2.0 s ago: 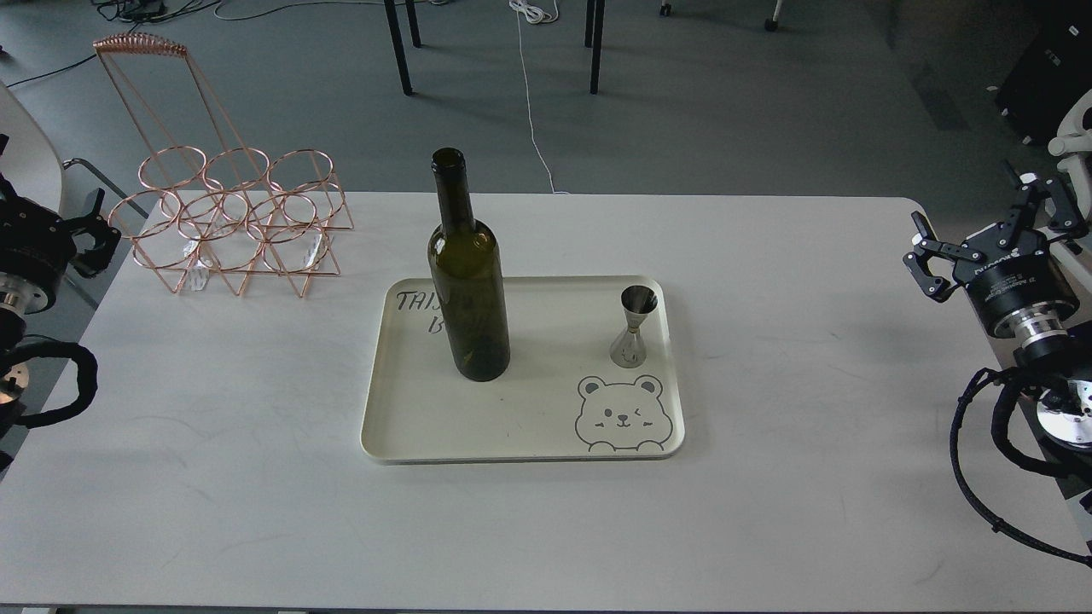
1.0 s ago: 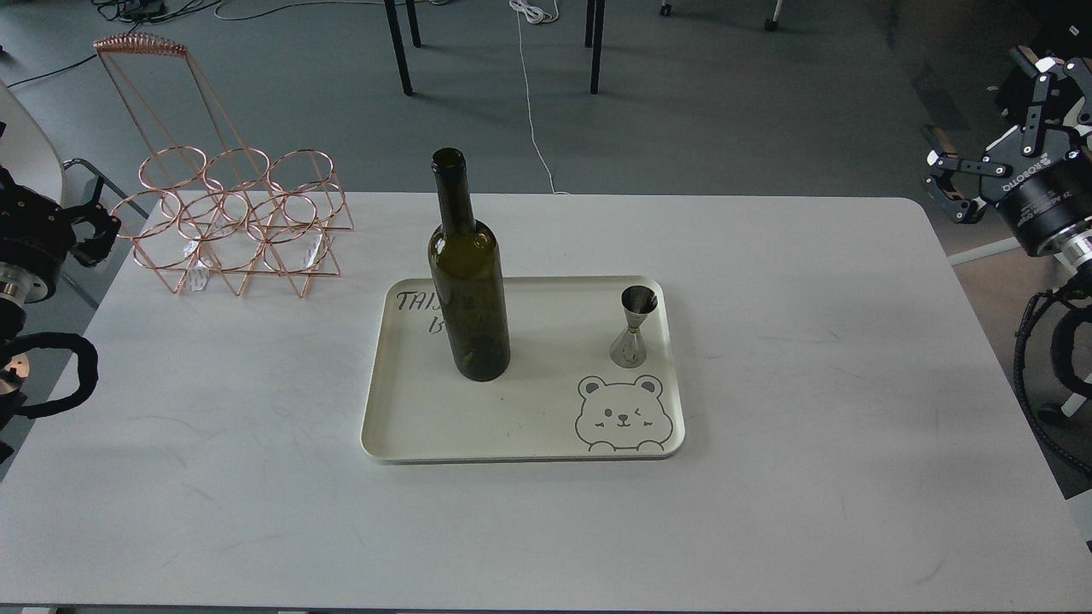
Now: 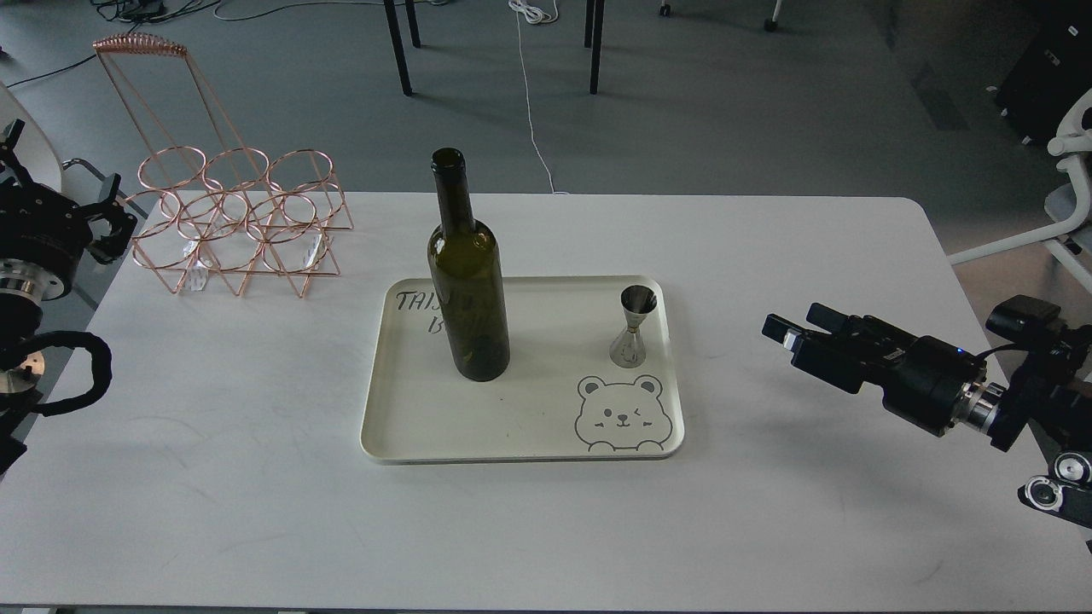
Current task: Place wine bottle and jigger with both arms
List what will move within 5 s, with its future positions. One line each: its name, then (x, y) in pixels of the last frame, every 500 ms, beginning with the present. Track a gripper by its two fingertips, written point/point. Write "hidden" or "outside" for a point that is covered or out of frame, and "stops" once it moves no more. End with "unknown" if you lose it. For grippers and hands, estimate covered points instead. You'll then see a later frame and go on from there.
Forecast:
steel jigger: (633, 326) (633, 326) (633, 326) (633, 326) (633, 330) (692, 303) (797, 278) (849, 329) (839, 338) stops
robot's left gripper: (15, 129)/(106, 174) (20, 130)/(110, 175) (10, 128)/(101, 174) outside/(77, 157) outside/(58, 153) outside/(59, 145) outside/(62, 137) outside/(67, 130) outside/(65, 129) outside/(53, 120) outside/(69, 103)
robot's right gripper: (762, 318)/(800, 312) (706, 348)/(747, 322) (633, 334)/(665, 306) (608, 330)/(630, 310) (613, 323)/(617, 319) (657, 293)/(661, 290) (772, 242)/(776, 240) (823, 295)/(830, 293) (811, 313)/(837, 304) (819, 328)/(867, 309) (884, 288)/(937, 271)

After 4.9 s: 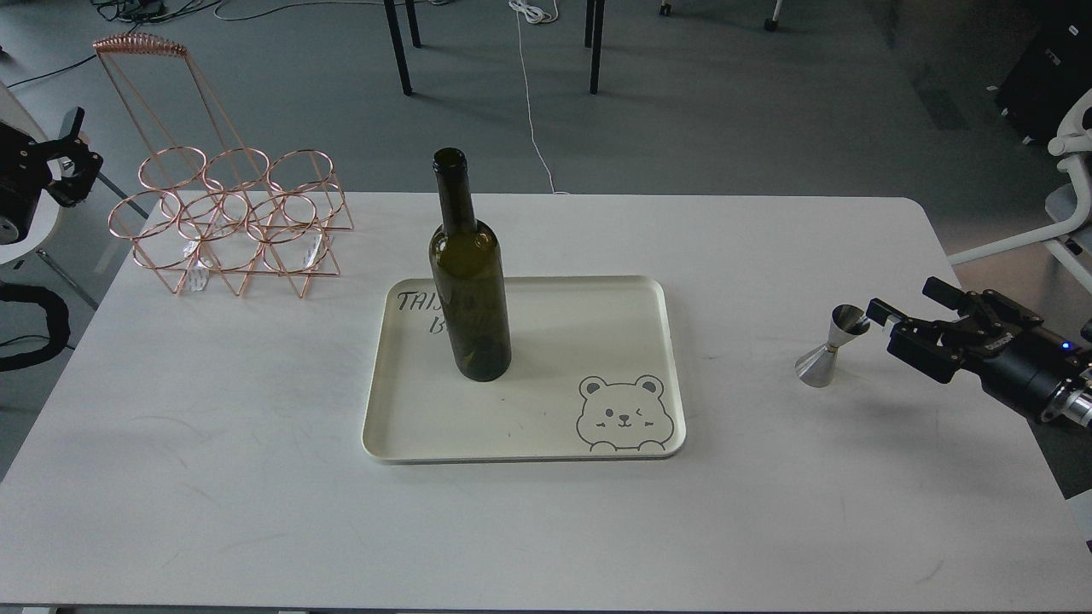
dark green wine bottle: (467, 275) (467, 275) (467, 275) (467, 275) (467, 275) (467, 275) (397, 205) (307, 117) (241, 92) (234, 106) (242, 123)
robot's left gripper: outside/(68, 107) outside/(115, 74) (254, 88)/(242, 146) (421, 230)/(370, 190) (491, 224)/(445, 183) (487, 196)/(471, 183) (454, 134)/(447, 129) outside outside outside (210, 3)/outside
robot's right gripper: (870, 310)/(922, 291) (1038, 73)/(1070, 111) (1050, 43)/(1008, 114) (1075, 26)/(1004, 99) (1090, 17)/(1014, 91) outside/(1018, 94) outside/(1021, 92) (1090, 18)/(1013, 92) (1090, 17)/(1014, 91) outside/(1017, 89) outside/(1023, 88)

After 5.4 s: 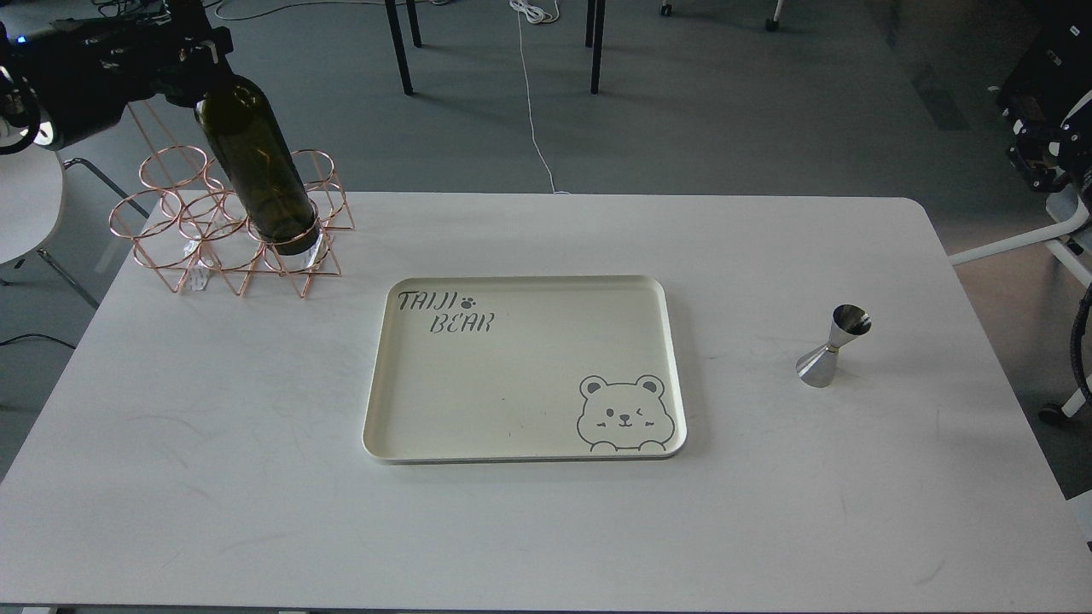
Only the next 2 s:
dark green wine bottle: (247, 136) (262, 171) (266, 182) stops
robot's left gripper: (223, 30)/(206, 24) (235, 51)/(200, 41) (242, 37)/(171, 19) outside outside/(18, 18)
robot's right gripper: outside/(1022, 90) outside/(1023, 90) outside/(1024, 93) outside/(1048, 79) outside/(1049, 90)

